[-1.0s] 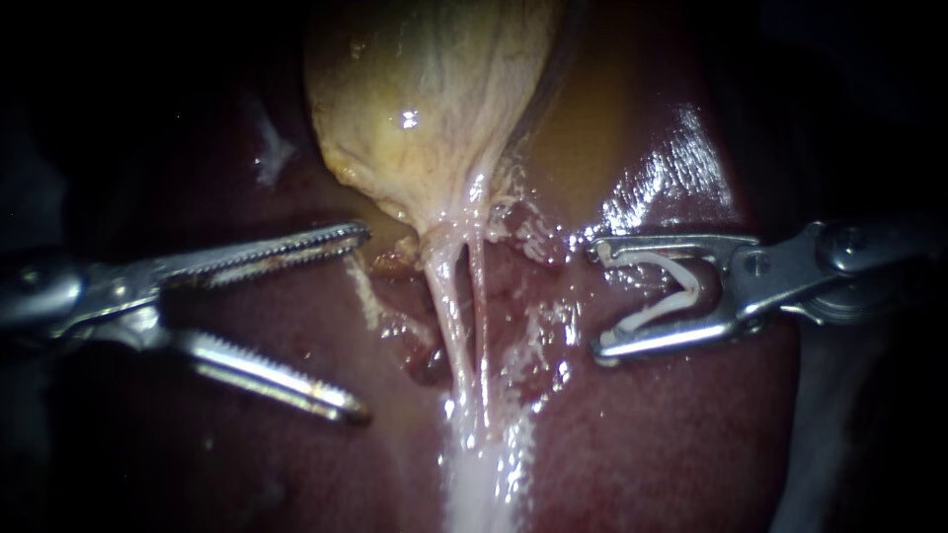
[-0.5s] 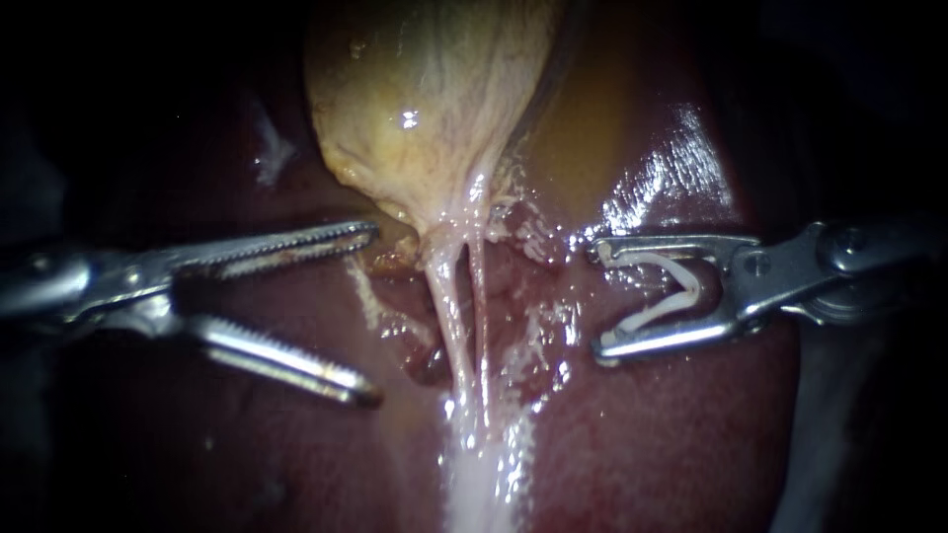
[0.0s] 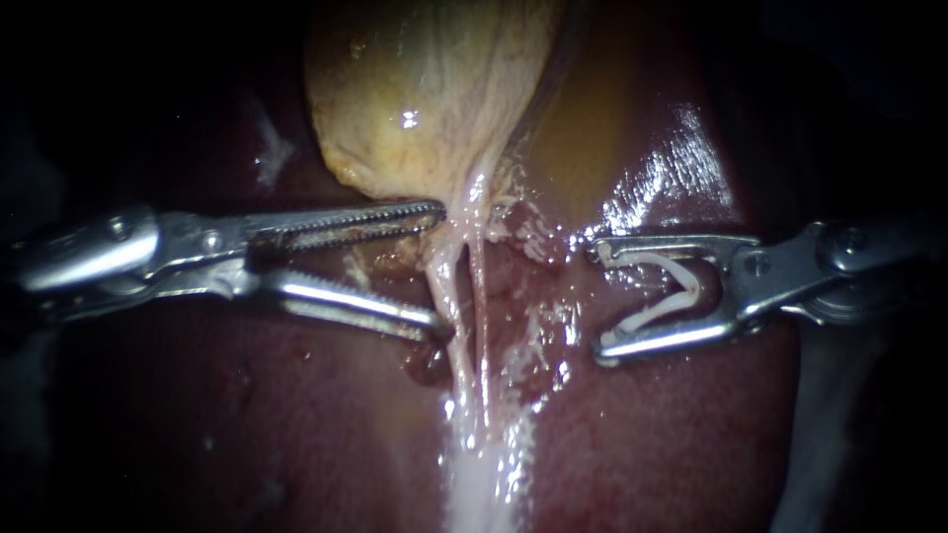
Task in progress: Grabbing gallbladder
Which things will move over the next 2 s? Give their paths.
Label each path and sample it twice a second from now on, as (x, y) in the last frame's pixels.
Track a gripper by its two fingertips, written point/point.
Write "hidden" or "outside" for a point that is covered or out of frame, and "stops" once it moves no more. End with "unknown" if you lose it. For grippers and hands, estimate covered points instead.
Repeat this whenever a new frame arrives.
left gripper: (443, 212)/(447, 332) (450, 219)/(455, 287) (441, 228)/(444, 255) (422, 224)/(426, 235) (400, 209)/(404, 222)

